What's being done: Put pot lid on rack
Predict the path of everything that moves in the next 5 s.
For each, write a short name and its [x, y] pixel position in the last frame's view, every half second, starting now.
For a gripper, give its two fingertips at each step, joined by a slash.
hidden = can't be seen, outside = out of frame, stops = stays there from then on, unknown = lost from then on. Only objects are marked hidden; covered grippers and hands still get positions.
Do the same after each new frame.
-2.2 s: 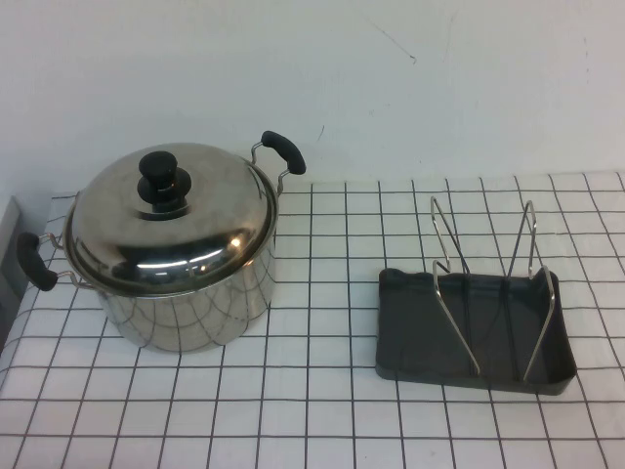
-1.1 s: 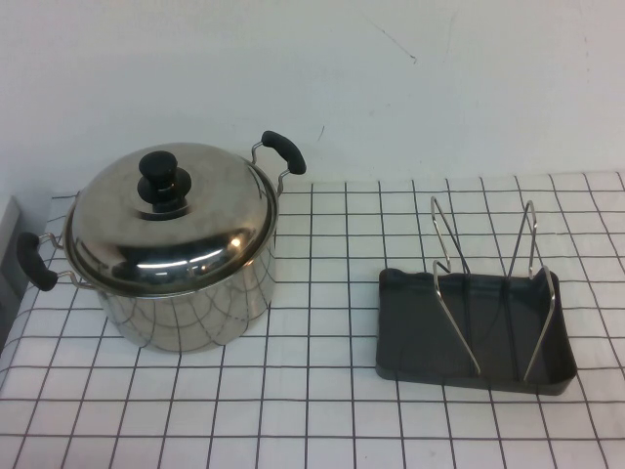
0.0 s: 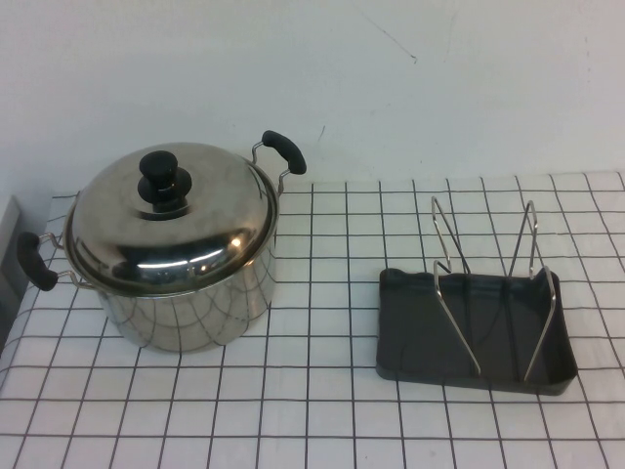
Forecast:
steel pot lid with black knob: [171, 218] [171, 218] [171, 218] [171, 218] [171, 218] [172, 196] [281, 157] [440, 167] [582, 222] [622, 228] [623, 230]
robot's left gripper: outside outside [130, 203]/[130, 203] [141, 117]/[194, 131] [148, 162]/[193, 169] [157, 143]/[185, 145] outside [422, 52]/[454, 43] outside outside outside

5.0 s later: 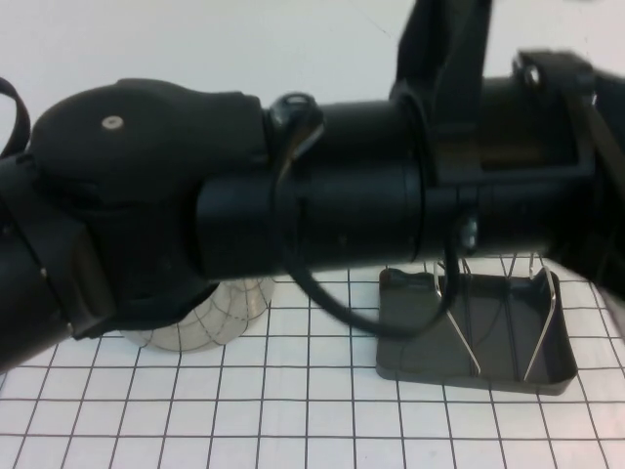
steel pot lid with black knob: [623, 230] [623, 202] [609, 181] [539, 160] [518, 195] [497, 231] [496, 255] [501, 262] stops
robot's left gripper: outside [448, 274]/[466, 298] [208, 358]/[208, 358] [152, 438]/[153, 438] outside [171, 457]/[171, 457] [167, 450]/[167, 450] [164, 456]/[164, 456] [159, 449]/[159, 449] outside [149, 429]/[149, 429]
robot's right gripper: outside outside outside [487, 182]/[498, 179] [481, 210]/[492, 209] [456, 251]/[467, 251] [449, 252]/[486, 250] [496, 192]/[549, 183] [532, 238]/[540, 234] outside outside

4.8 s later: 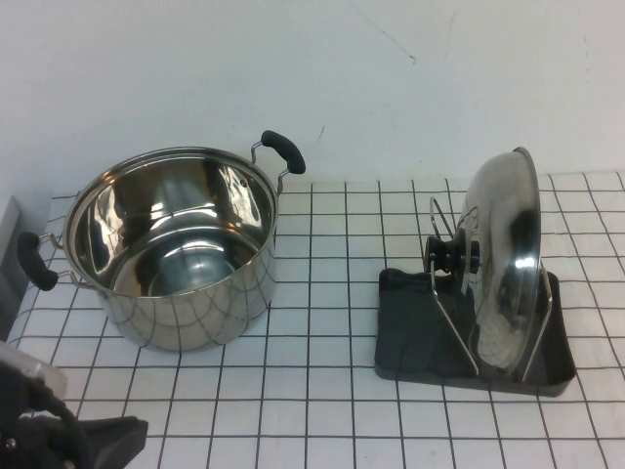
robot's left gripper: [130, 453]/[131, 453] [188, 424]/[188, 424] [186, 434]/[186, 434] [146, 422]/[146, 422] outside outside outside stops

